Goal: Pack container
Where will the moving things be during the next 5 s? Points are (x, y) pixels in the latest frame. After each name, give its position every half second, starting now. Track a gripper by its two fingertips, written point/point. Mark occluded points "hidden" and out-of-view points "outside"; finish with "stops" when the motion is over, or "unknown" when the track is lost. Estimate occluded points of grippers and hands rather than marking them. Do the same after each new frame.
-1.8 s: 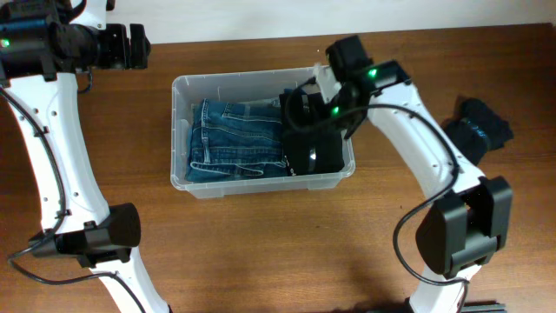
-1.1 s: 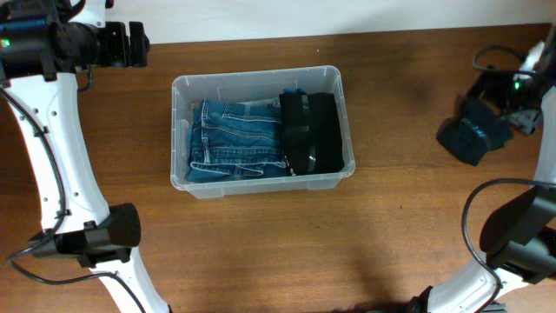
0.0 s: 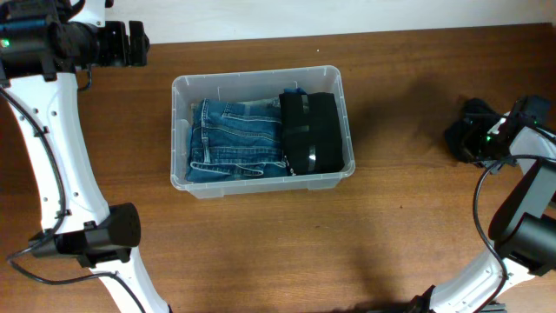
small black taped cloth bundle: (478, 130) (478, 99) (334, 89) (269, 118) (261, 127) stops
right gripper: (460, 146)/(473, 111) (471, 118)/(483, 86) (330, 106)/(337, 75) (258, 136)/(267, 102) (247, 148)/(256, 105) (265, 127)/(284, 87) (320, 95)/(362, 59) (382, 63)/(450, 30) (407, 128)/(476, 114) (390, 174)/(448, 163) (382, 185)/(435, 173)

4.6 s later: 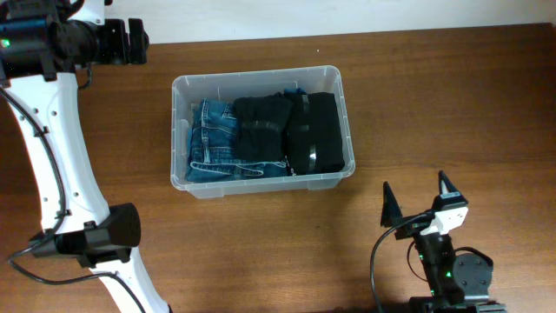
left gripper: (96, 9)/(135, 20) (96, 9)/(135, 20) (96, 9)/(135, 20) (96, 9)/(135, 20) outside outside (109, 88)/(166, 104) (130, 154)/(185, 163) (138, 183)/(192, 190) (141, 193)/(194, 199) (142, 199)/(194, 203)
right gripper: (386, 182)/(441, 170) (381, 186)/(434, 174) (375, 190)/(426, 178) stops

